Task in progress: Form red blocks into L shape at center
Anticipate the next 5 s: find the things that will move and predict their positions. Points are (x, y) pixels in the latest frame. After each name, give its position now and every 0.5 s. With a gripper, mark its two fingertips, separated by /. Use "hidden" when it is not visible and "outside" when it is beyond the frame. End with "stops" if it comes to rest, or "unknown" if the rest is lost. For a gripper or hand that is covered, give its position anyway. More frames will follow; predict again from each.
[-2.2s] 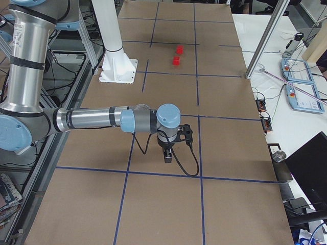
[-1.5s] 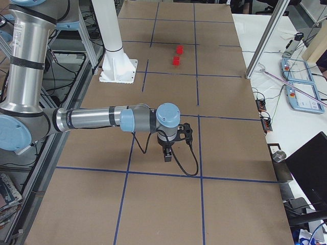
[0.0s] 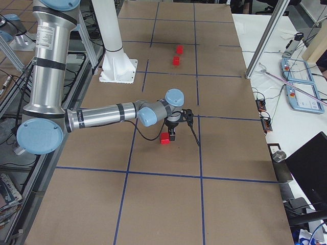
red block: (165, 138) (165, 138) (165, 138) (165, 138) (165, 138) (169, 126) (169, 102) (170, 78) (170, 71) stops
robot's right gripper: (169, 126)/(171, 140) (167, 126)/(169, 139) (165, 128)/(167, 140) (164, 129)/(166, 142) (165, 132)/(166, 141) (168, 122)/(169, 129) (171, 92)/(172, 98) (171, 70)/(170, 76) (171, 65)/(170, 70) (171, 67)/(170, 72) (172, 68)/(171, 73)

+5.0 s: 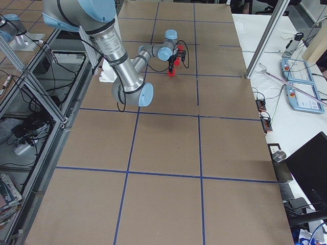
robot's left gripper: outside outside outside outside/(180, 1) (184, 7)/(183, 10) (184, 22)/(183, 25) (176, 40)/(176, 44) (174, 50)/(174, 55) (174, 54)/(174, 59) (177, 56)/(177, 61) (179, 58)/(179, 61)
robot's right gripper: (172, 68)/(171, 73) (172, 68)/(172, 73) (173, 66)/(172, 74) (175, 63)/(174, 71) (177, 63)/(176, 73) (179, 73)/(178, 84) (179, 86)/(179, 97) (178, 88)/(178, 100) stops

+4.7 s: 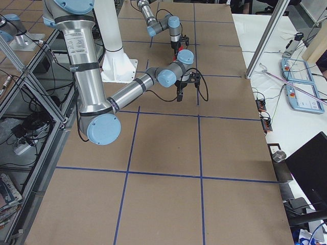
robot's left gripper: (177, 56)/(178, 61) (180, 58)/(181, 62) (184, 62)/(184, 66) (180, 65)/(181, 69) (180, 67)/(181, 71) (180, 68)/(181, 71) (180, 67)/(181, 71) (180, 67)/(181, 71) (180, 65)/(181, 71) (183, 57)/(184, 62) (187, 43)/(186, 49)

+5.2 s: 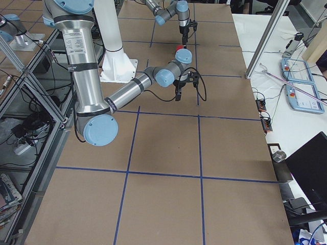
robot's left gripper: (186, 41)/(185, 47) (182, 41)/(180, 47) (181, 42)/(179, 48) (180, 44)/(179, 49) (181, 45)/(180, 49) (183, 46)/(185, 49) (178, 50)/(184, 52) (176, 56)/(182, 55) (176, 60)/(182, 59) (175, 63)/(181, 63) (174, 64)/(181, 64)

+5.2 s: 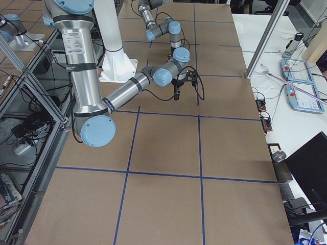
robot's left gripper: (175, 65)/(181, 64) (175, 65)/(182, 64) (175, 66)/(181, 65) (173, 65)/(183, 64) (176, 60)/(187, 60) (177, 50)/(188, 50) (176, 36)/(184, 39) (178, 20)/(183, 25) (181, 5)/(183, 10) outside/(181, 1) outside
robot's right gripper: (176, 88)/(176, 99) (176, 88)/(175, 100) (175, 88)/(175, 100) (175, 88)/(175, 100) (175, 88)/(175, 100) (175, 88)/(175, 100) (179, 98)/(179, 111) (173, 117)/(175, 132) (161, 133)/(162, 149) (152, 138)/(152, 155) (147, 144)/(148, 162)

